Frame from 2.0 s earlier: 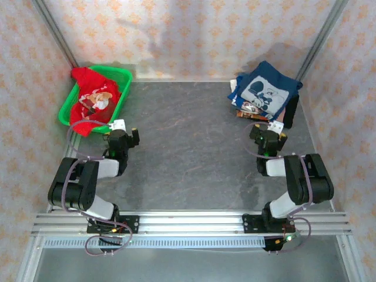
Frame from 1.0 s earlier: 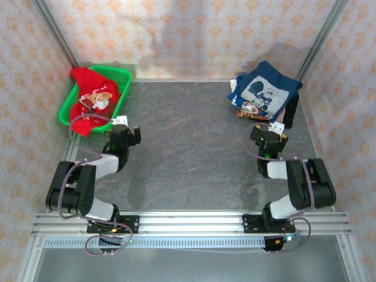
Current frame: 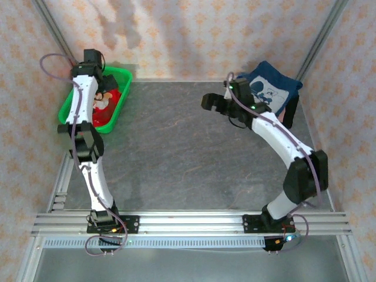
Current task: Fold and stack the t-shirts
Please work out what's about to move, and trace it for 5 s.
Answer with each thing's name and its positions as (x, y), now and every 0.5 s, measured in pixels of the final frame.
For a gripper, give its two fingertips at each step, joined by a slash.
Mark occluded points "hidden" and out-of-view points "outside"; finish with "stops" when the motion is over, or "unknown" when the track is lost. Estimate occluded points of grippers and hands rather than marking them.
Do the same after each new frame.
red t-shirt: (93, 100) (93, 100) (96, 99) (126, 66) (172, 103) (181, 118) (181, 120) (181, 120) (181, 120) (190, 112) (175, 100)
robot's left gripper: (92, 94)/(112, 87) (98, 108)/(109, 104) (102, 99)/(102, 99) (110, 25)/(110, 24) (169, 54)/(169, 54) (156, 110)/(165, 105) (164, 134)/(179, 128) (174, 146)/(186, 138) (186, 147)/(190, 146) (166, 115)/(166, 115) (126, 77)/(126, 77)
robot's right gripper: (202, 102)/(220, 103) (189, 109)/(207, 110) (188, 106)/(205, 107) (191, 101)/(208, 103) (218, 91)/(235, 99) (214, 109)/(229, 116) (206, 110)/(217, 116) (203, 111)/(209, 115) (201, 111)/(201, 111) (217, 83)/(217, 83) (238, 60)/(238, 60)

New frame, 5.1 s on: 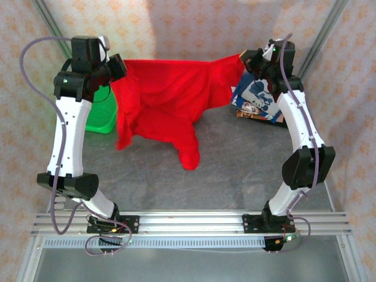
red t-shirt: (171, 98) (181, 85) (183, 118) (184, 131) (198, 126) (206, 116) (213, 105) (220, 94) (198, 82) (180, 79) (181, 115)
robot's left gripper: (123, 66)/(123, 66) (120, 54)/(120, 54) (132, 118)/(132, 118) (124, 144)/(132, 140) (131, 134)/(143, 128) (175, 140)/(187, 137) (187, 97)/(201, 97) (193, 83)/(207, 86) (204, 96)/(206, 96) (152, 64)/(153, 64) (153, 113)/(166, 114)
robot's right gripper: (239, 54)/(239, 54) (247, 28)/(247, 28) (243, 84)/(243, 84) (240, 98)/(240, 98) (231, 64)/(231, 64) (227, 58)/(227, 58) (228, 10)/(228, 10) (223, 4)/(223, 4) (218, 7)/(218, 7) (224, 8)/(224, 8) (242, 82)/(242, 82)

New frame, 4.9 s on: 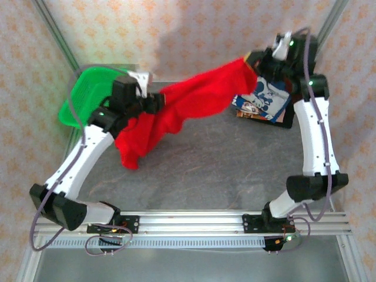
red t-shirt: (179, 107) (189, 143) (189, 143) (188, 143) (188, 145) (190, 147) (190, 147) (190, 147) (190, 146) (188, 144) (187, 144)
robot's left gripper: (152, 95)/(163, 97) (149, 132)/(162, 128) (149, 144)/(159, 136) (154, 132)/(160, 124) (156, 135)/(160, 129) (156, 136)/(160, 129) (162, 136)/(165, 129) (163, 135)/(164, 132) (162, 128)/(162, 128) (153, 104)/(153, 104) (131, 93)/(132, 93)
robot's right gripper: (243, 58)/(243, 58) (244, 124)/(244, 124) (245, 124)/(245, 124) (246, 133)/(246, 133) (263, 156)/(263, 156) (265, 155)/(265, 155) (265, 155)/(265, 155) (265, 155)/(265, 155) (265, 154)/(265, 154) (263, 144)/(263, 144) (257, 125)/(257, 125)

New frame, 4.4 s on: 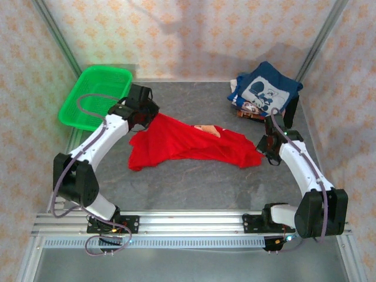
red t-shirt: (188, 144) (187, 144) (186, 144) (187, 146) (188, 149) (189, 152) (189, 151) (188, 147) stops
robot's left gripper: (156, 111)/(156, 111) (135, 84)/(135, 84) (130, 137)/(130, 137) (131, 144)/(131, 144) (129, 152)/(130, 152) (129, 153)/(129, 153) (132, 155)/(132, 155) (130, 161)/(130, 161) (135, 162)/(135, 162) stops
robot's right gripper: (265, 151)/(265, 151) (261, 121)/(261, 121) (243, 143)/(243, 143) (197, 160)/(197, 160) (199, 169)/(211, 172) (226, 175)/(236, 178) (225, 175)/(231, 178) (230, 151)/(232, 151) (236, 159)/(246, 162) (238, 169)/(244, 173) (241, 171)/(243, 172)

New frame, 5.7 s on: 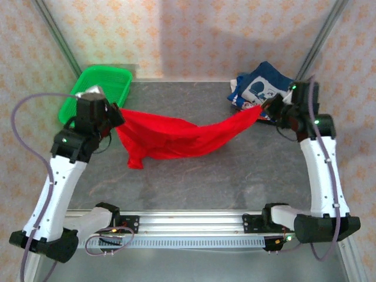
red t-shirt: (179, 135) (178, 110) (181, 91) (184, 88) (183, 93) (185, 101) (189, 123) (181, 144) (177, 150) (177, 151) (176, 155)
robot's left gripper: (116, 110)/(116, 110) (78, 50)/(78, 50) (70, 41)/(70, 41) (58, 30)/(58, 30) (45, 35)/(46, 35) (22, 42)/(22, 42) (68, 63)/(68, 63) (114, 89)/(114, 89) (120, 101)/(120, 101) (114, 97)/(114, 97) (114, 107)/(114, 107)
robot's right gripper: (261, 104)/(261, 104) (286, 41)/(286, 41) (307, 20)/(307, 20) outside (318, 8)/(318, 8) outside (311, 24)/(311, 24) (262, 86)/(262, 86) (242, 99)/(242, 99) (241, 96)/(241, 96) (240, 113)/(240, 113)

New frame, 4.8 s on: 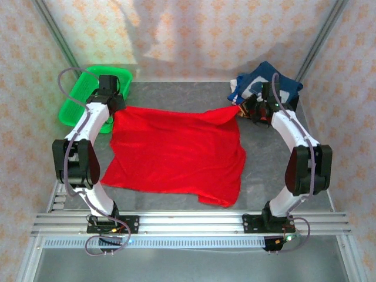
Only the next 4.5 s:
red t-shirt: (176, 153) (176, 157) (176, 158) (175, 158) (175, 160) stops
robot's left gripper: (115, 102)/(115, 102) (113, 114)/(113, 114) (111, 120)/(111, 120) (106, 106)/(106, 106) (107, 118)/(107, 118) (106, 124)/(106, 124) (100, 131)/(110, 132) (94, 124)/(109, 122) (124, 120)/(137, 118) (131, 127)/(142, 125)
robot's right gripper: (239, 105)/(239, 105) (241, 120)/(241, 120) (242, 132)/(242, 132) (242, 143)/(242, 143) (240, 154)/(240, 154) (240, 160)/(240, 160) (237, 165)/(240, 170) (238, 145)/(245, 153) (229, 133)/(236, 138) (226, 129)/(231, 133)

